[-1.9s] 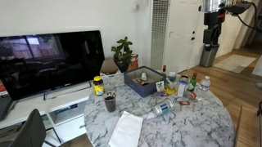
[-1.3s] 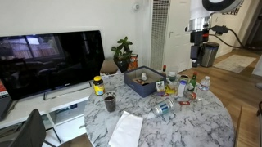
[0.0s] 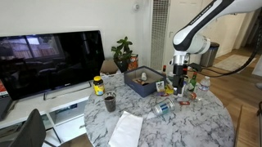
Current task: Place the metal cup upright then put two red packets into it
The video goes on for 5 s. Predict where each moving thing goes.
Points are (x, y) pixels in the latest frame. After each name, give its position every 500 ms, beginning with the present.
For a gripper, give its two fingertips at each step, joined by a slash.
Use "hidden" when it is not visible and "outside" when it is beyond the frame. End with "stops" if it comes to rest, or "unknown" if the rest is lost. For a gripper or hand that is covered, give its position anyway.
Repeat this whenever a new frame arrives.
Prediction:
metal cup: (163, 108) (163, 108) (163, 108) (163, 108) (163, 108) (163, 107) (163, 105) (163, 102) (162, 101) (165, 101) (169, 102)
gripper: (180, 94)/(176, 95) (179, 95)/(174, 95) (175, 96)/(170, 95) (173, 98)/(168, 97) (172, 103)/(167, 101) (168, 106)/(165, 104) (164, 102)/(163, 102) (163, 98)/(163, 98) (160, 98)/(159, 98) (163, 101)/(162, 102) (169, 102)/(168, 102)

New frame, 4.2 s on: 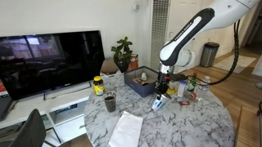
metal cup: (161, 102) (167, 100) (170, 103) (171, 106) stops
gripper: (159, 100)/(159, 100) (165, 100)/(165, 101) (170, 103)/(170, 104) (169, 108)/(168, 109) (167, 104)/(163, 108) (170, 91)/(160, 95) (178, 90)/(166, 89) (183, 97)/(171, 95) (184, 101)/(172, 98) (185, 103)/(174, 100) (182, 103)/(176, 101)

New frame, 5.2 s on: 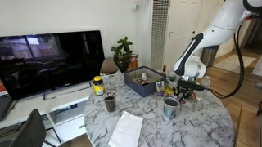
red packet: (183, 102) (181, 101) (180, 95) (175, 91) (170, 87) hidden hidden hidden hidden hidden hidden
gripper: (180, 102)/(177, 101) (178, 102)/(178, 102) (177, 94)/(177, 94) (174, 87)/(174, 87) (171, 92)/(171, 92) (171, 92)/(167, 93) (173, 84)/(163, 84) (174, 89)/(163, 89) (170, 93)/(160, 93) (170, 93)/(161, 94) (169, 94)/(161, 95)

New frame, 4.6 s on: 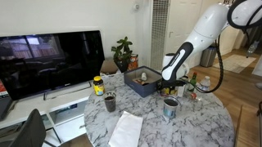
red packet: (165, 95) (165, 95) (165, 95) (165, 95) (165, 95) (167, 93) (172, 92) (175, 92) hidden hidden hidden
gripper: (169, 93)/(161, 94) (171, 95)/(161, 95) (171, 95)/(161, 96) (170, 95)/(160, 96) (165, 95)/(162, 96) (168, 95)/(167, 95) (172, 92)/(172, 92) (176, 95)/(176, 95) (178, 96)/(176, 98) (178, 91)/(172, 93) (180, 73)/(174, 74)

